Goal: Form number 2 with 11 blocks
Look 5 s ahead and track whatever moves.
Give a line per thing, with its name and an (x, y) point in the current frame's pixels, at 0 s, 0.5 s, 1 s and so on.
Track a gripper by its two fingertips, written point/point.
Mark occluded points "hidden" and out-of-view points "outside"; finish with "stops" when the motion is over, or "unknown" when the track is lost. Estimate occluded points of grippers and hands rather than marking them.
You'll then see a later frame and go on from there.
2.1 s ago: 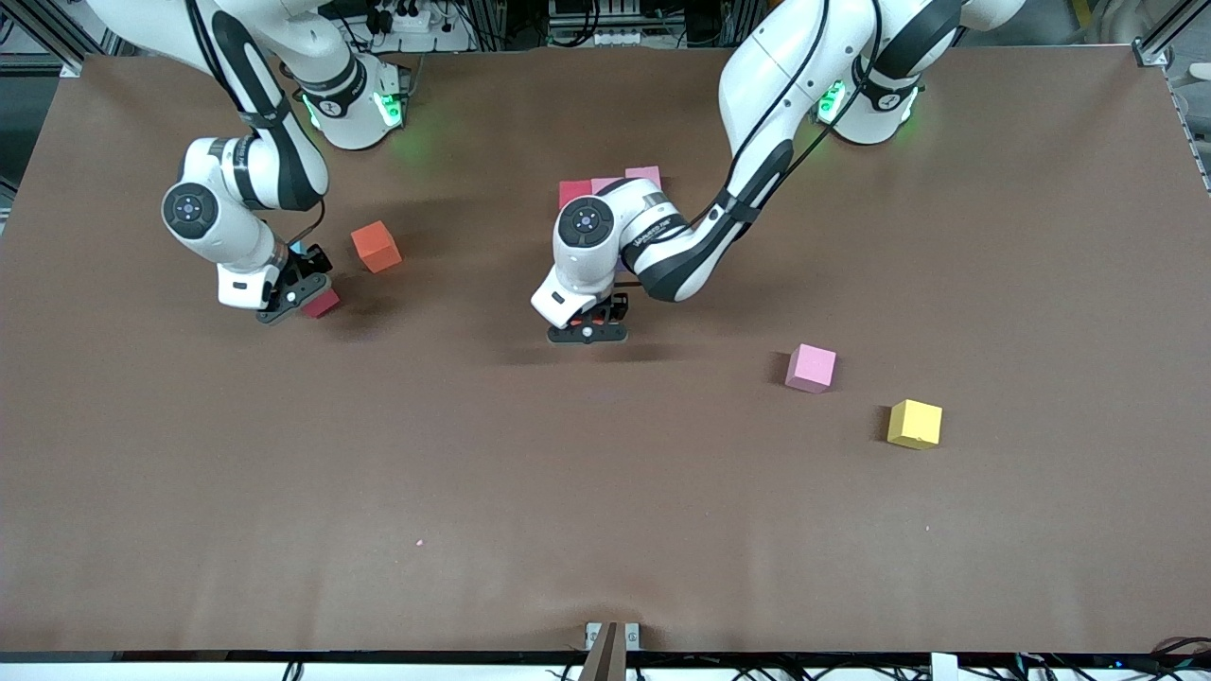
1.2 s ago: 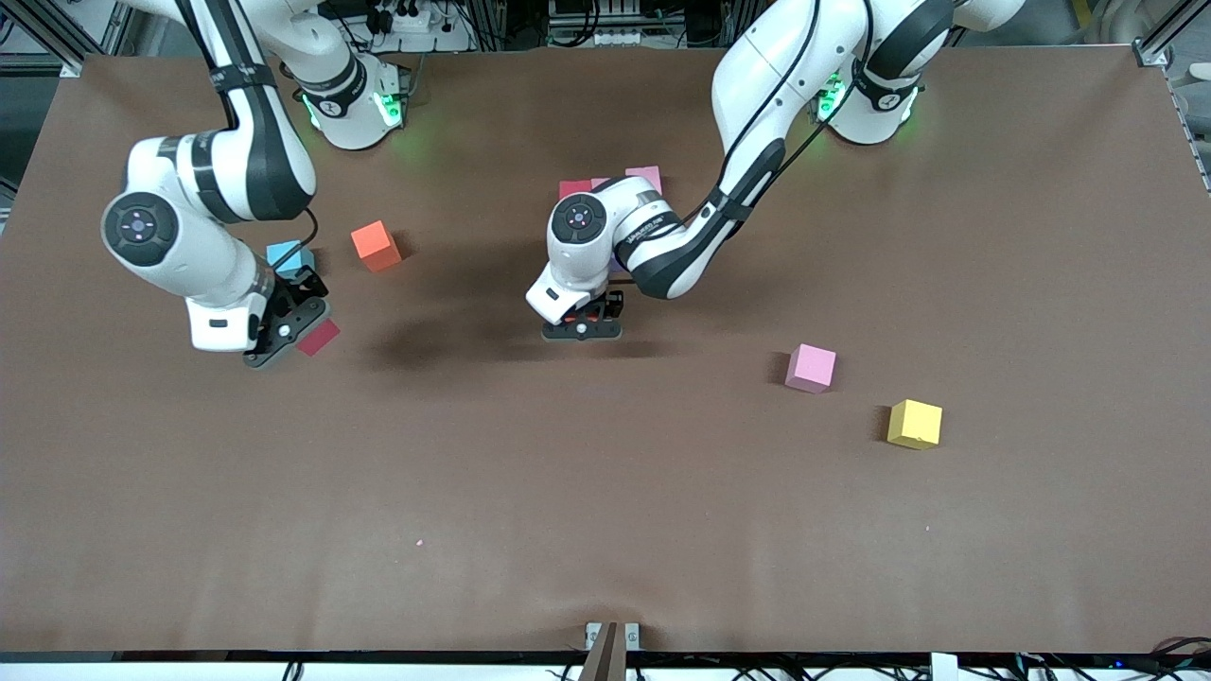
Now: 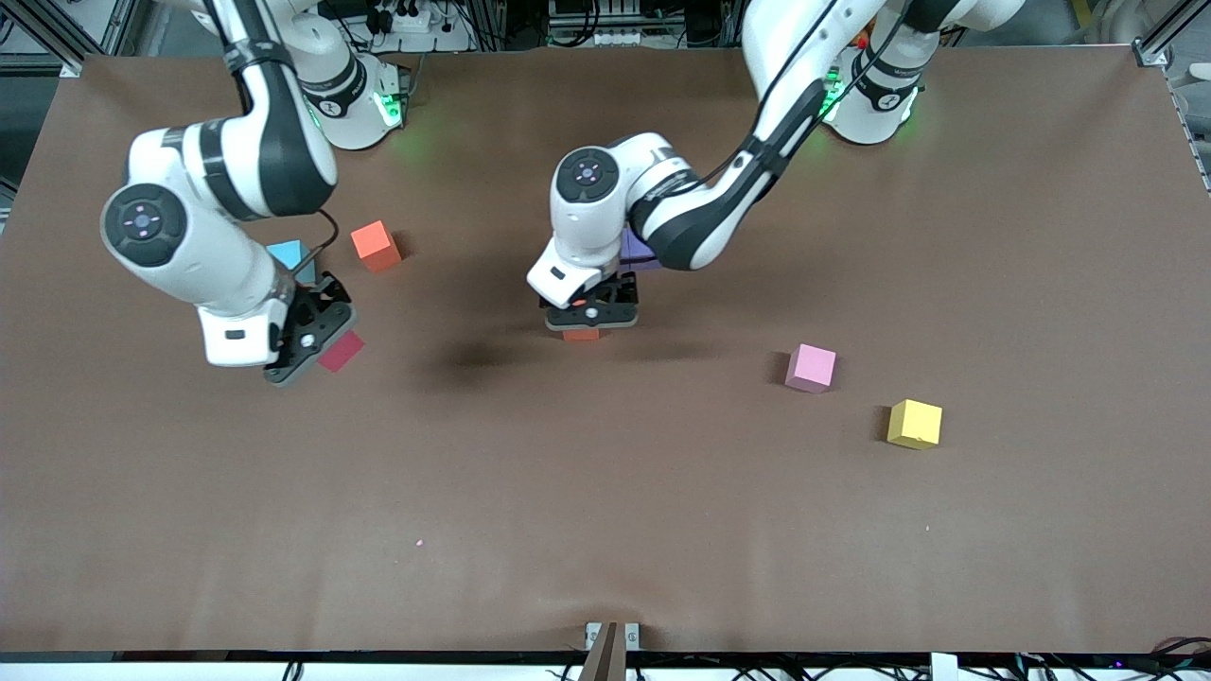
red block: (337, 348) (394, 350) (483, 339) (560, 318) (585, 316) (610, 315) stops
robot's left gripper: (561, 314)/(613, 311) (672, 352)/(727, 339) (781, 356)/(835, 348) (804, 349)/(857, 354) (797, 347)/(849, 358) (792, 353)/(842, 365) (789, 361)/(838, 374) (790, 365)/(831, 377) (793, 369)/(827, 378) (791, 377)/(824, 384) (792, 382)/(827, 389)
robot's right gripper: (310, 350)/(340, 323) (369, 354)/(395, 323) (465, 348)/(482, 315) (557, 324)/(563, 291) (604, 316)/(604, 284) (619, 328)/(616, 298) (627, 326)/(623, 296) (624, 325)/(620, 296) stops

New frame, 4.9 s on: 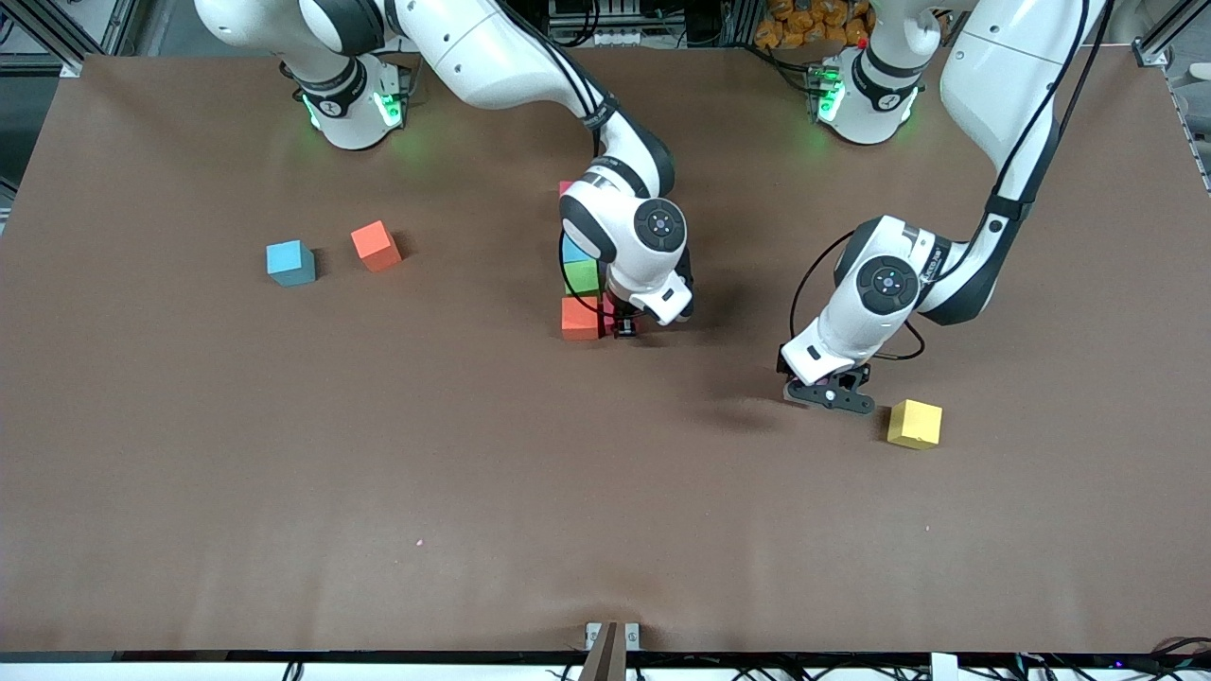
pink block: hidden hidden hidden hidden hidden hidden hidden hidden (750, 365) (696, 350) (674, 332)
robot's left gripper: (791, 381)/(826, 388) (795, 376)/(830, 383) (797, 371)/(833, 379) (797, 370)/(833, 378) (798, 370)/(833, 378) (798, 370)/(834, 377) (792, 363)/(828, 371) (781, 360)/(815, 375) (743, 354)/(768, 378) (688, 338)/(704, 364) (674, 314)/(685, 341)
robot's right gripper: (617, 328)/(615, 299) (616, 329)/(614, 300) (614, 329)/(613, 300) (613, 330)/(612, 301) (612, 332)/(611, 303) (614, 337)/(612, 291) (617, 327)/(617, 279) (548, 386)/(561, 334) (383, 445)/(426, 394) (263, 465)/(323, 423) (228, 437)/(293, 410)

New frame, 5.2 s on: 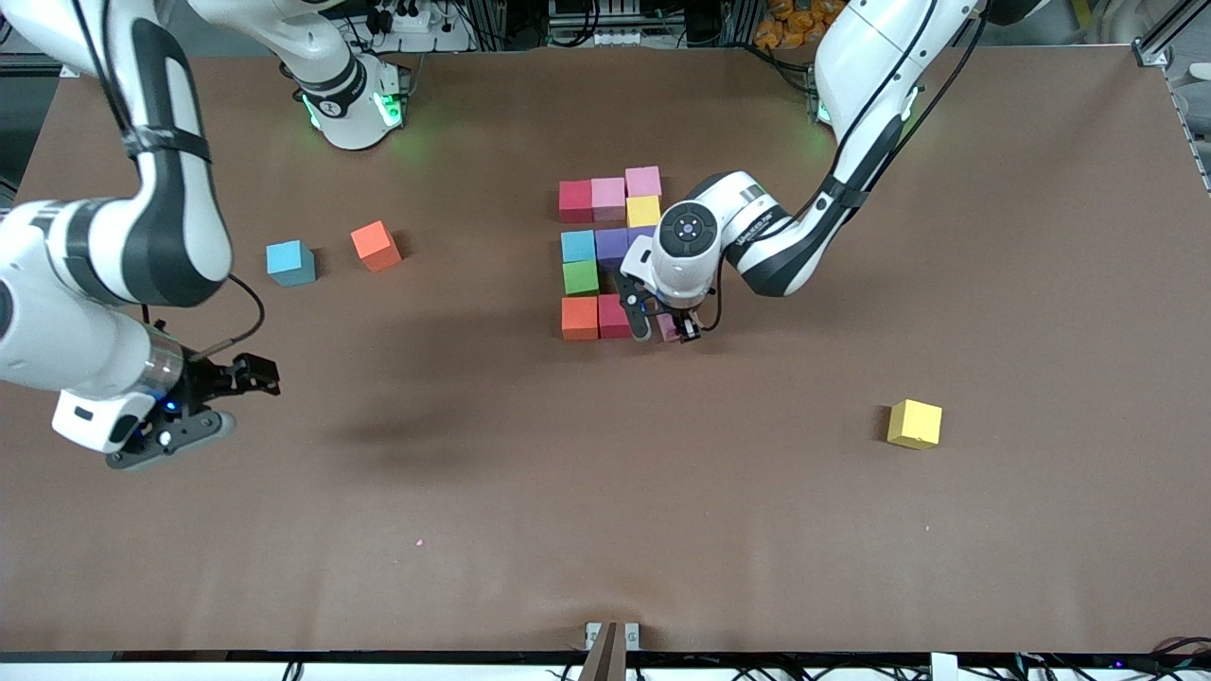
pink block: (672, 323) (667, 315) (662, 314) (656, 314) stops
robot's left gripper: (670, 305)/(681, 332) (666, 301)/(674, 327) (658, 300)/(664, 327) (656, 301)/(661, 328) (651, 301)/(655, 327) (647, 301)/(651, 329) (645, 292)/(652, 336) (644, 287)/(650, 331) (645, 283)/(653, 328) (708, 324)/(738, 372) (830, 380)/(891, 421)
robot's right gripper: (213, 412)/(274, 389) (208, 350)/(266, 329) (201, 282)/(262, 266) (94, 281)/(172, 268) (12, 286)/(103, 276) (39, 265)/(120, 264) (61, 263)/(140, 259) (57, 266)/(139, 260) (55, 265)/(138, 258) (49, 265)/(133, 258) (42, 268)/(127, 262)

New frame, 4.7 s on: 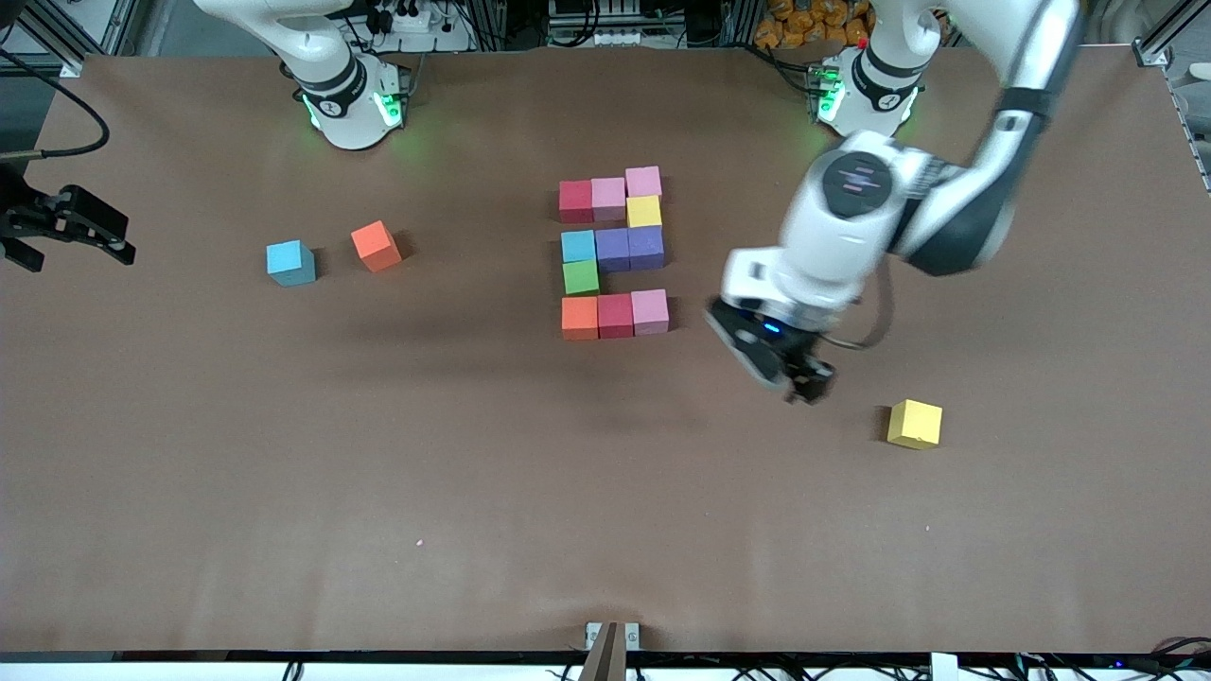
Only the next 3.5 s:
robot's left gripper: (753, 352)/(794, 399) (870, 377)/(938, 410) (1013, 320)/(1097, 328) (1069, 280)/(1155, 281) (1034, 264)/(1117, 269) (1038, 262)/(1122, 266) stops

